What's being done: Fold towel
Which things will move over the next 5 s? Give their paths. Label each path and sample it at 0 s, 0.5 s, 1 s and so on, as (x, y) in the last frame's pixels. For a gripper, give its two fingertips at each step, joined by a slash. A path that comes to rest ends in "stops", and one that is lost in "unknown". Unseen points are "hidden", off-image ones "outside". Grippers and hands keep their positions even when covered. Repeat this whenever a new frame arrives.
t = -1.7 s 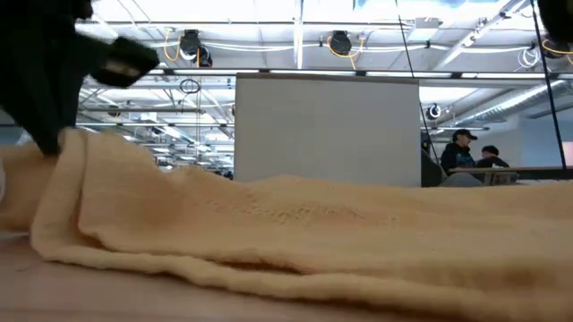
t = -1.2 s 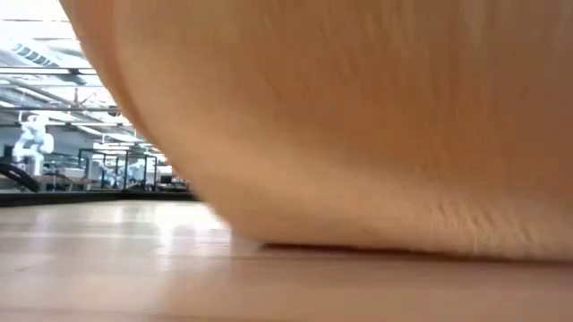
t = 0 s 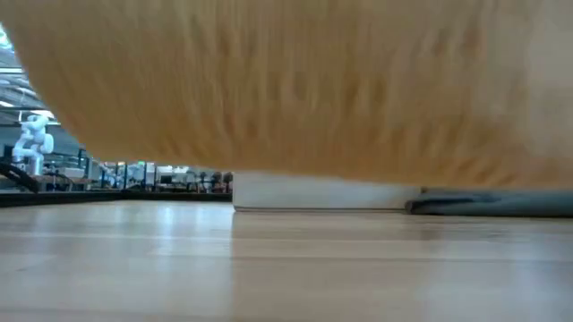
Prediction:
yellow towel: (309, 76) (321, 122) (333, 168) (345, 215) (345, 215) (345, 215) (345, 215) (338, 216) (309, 216) (300, 219) (294, 222)
robot's left gripper: outside (191, 73)/(187, 75) (193, 89)/(184, 90) (141, 141)/(121, 135) (114, 177)/(98, 165) (164, 212)/(157, 205) (160, 212)/(160, 212) (116, 206)/(115, 206) outside outside outside
robot's right gripper: outside (523, 25)/(498, 30) (517, 12)/(480, 27) (516, 68)/(474, 80) (446, 162)/(422, 158) (425, 194)/(405, 186) (452, 215)/(439, 212) (467, 249)/(466, 249) (483, 258)/(482, 258) (484, 259)/(484, 259) (494, 243)/(493, 243)

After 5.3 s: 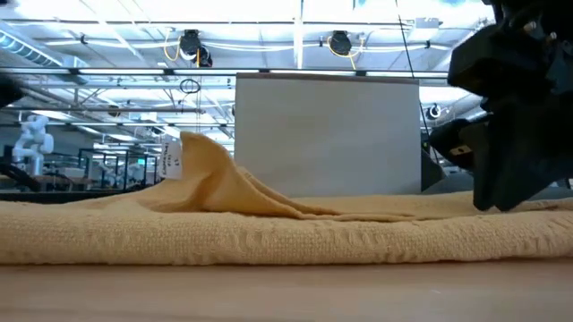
yellow towel: (291, 223) (291, 223) (291, 223) (291, 223) (291, 224) (291, 224) (291, 224) (291, 225) (291, 225) (291, 225) (295, 202)
robot's left gripper: outside (179, 100)/(170, 105) (224, 111)/(208, 125) (227, 120)/(208, 131) (223, 136)/(210, 140) (206, 155)/(196, 157) (168, 160)/(154, 161) (213, 172)/(207, 175) (236, 179)/(226, 180) (213, 188)/(209, 188) (209, 122)/(209, 122)
robot's right gripper: (496, 212)/(482, 212) (502, 211)/(469, 208) (504, 223)/(476, 217) (493, 222)/(488, 221) (495, 222)/(494, 222) (500, 223)/(500, 223) (501, 223)/(500, 223) (499, 222)/(498, 222) (497, 220)/(496, 220) (495, 219)/(494, 219) (498, 181)/(497, 181)

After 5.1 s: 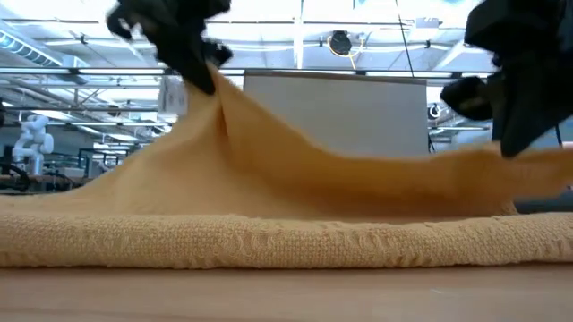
yellow towel: (295, 197) (315, 187) (317, 181) (309, 191) (301, 212) (294, 229) (289, 231) (288, 231) (300, 226) (324, 224) (348, 221)
robot's left gripper: (214, 96)/(214, 96) (154, 106)/(154, 106) (150, 131)/(150, 131) (116, 116)/(116, 116) (77, 194)/(77, 194) (48, 190)/(18, 192) outside outside outside (180, 185)/(173, 195) (215, 180)/(211, 189)
robot's right gripper: (499, 161)/(498, 161) (547, 89)/(546, 89) outside outside outside outside outside outside outside outside outside/(543, 194)

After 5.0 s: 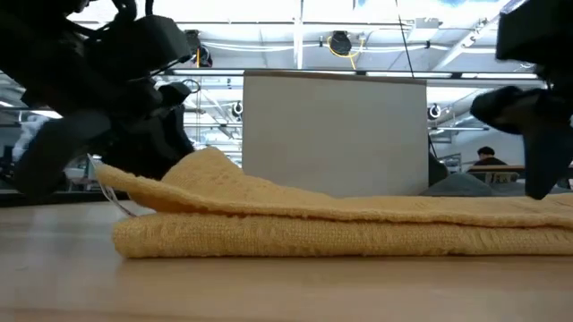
yellow towel: (349, 221) (369, 220) (387, 219) (386, 218) (384, 214) (381, 211) (381, 219) (381, 210) (381, 209) (381, 219) (381, 222)
robot's left gripper: (215, 182)/(210, 191) (180, 209)/(170, 219) (216, 192)/(209, 201) (251, 187)/(245, 197) (249, 182)/(237, 189) (281, 96)/(271, 98) (260, 161)/(251, 168) (297, 107)/(294, 109) (314, 69)/(313, 69) (303, 105)/(300, 108) (279, 173)/(275, 180)
robot's right gripper: outside/(540, 197) outside/(569, 230) (549, 200)/(516, 196) (432, 137)/(414, 142) (352, 167)/(341, 172) (328, 138)/(318, 147) (321, 126)/(311, 136) (323, 122)/(312, 134) (329, 115)/(315, 131) (334, 116)/(319, 134) (335, 119)/(319, 136)

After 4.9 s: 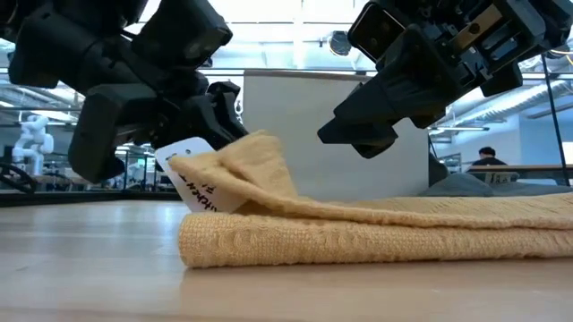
yellow towel: (381, 222) (381, 221) (377, 216) (370, 216) (352, 219) (369, 217) (380, 216) (374, 217) stops
robot's left gripper: (277, 168)/(272, 176) (278, 188)/(272, 192) (257, 220)/(253, 226) (244, 156)/(237, 159) (261, 116)/(257, 117) (262, 146)/(255, 147) (282, 174)/(277, 177) (257, 220)/(252, 225) (280, 159)/(275, 160) (338, 15)/(336, 5) (291, 91)/(286, 91)
robot's right gripper: (335, 119)/(319, 136) (335, 119)/(319, 135) (329, 123)/(315, 136) (304, 167)/(297, 170) (228, 243)/(227, 238) (260, 208)/(255, 201) (308, 201)/(297, 197) (335, 220)/(321, 214) (331, 217)/(318, 211) stops

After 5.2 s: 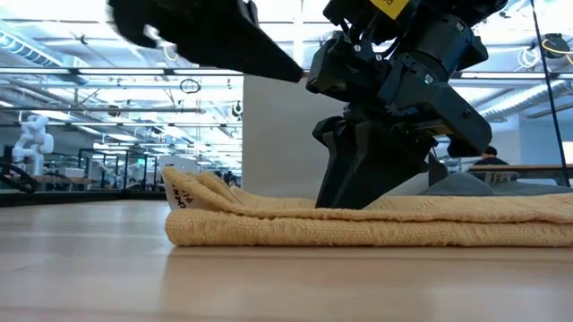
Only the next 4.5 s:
yellow towel: (374, 217) (390, 217) (389, 220) (376, 218) (375, 218) (369, 218) (364, 218) (360, 220) (366, 222) (380, 219)
robot's left gripper: (304, 78)/(302, 79) (324, 104)/(325, 102) (306, 118)/(302, 114) (280, 145)/(272, 143) (288, 162)/(286, 165) (263, 236)/(254, 241) (246, 245)/(237, 254) (235, 251)/(226, 259) (237, 251)/(225, 260) (267, 233)/(260, 241)
robot's right gripper: (331, 217)/(318, 211) (347, 228)/(333, 221) (353, 230)/(336, 223) (332, 219)/(317, 212) stops

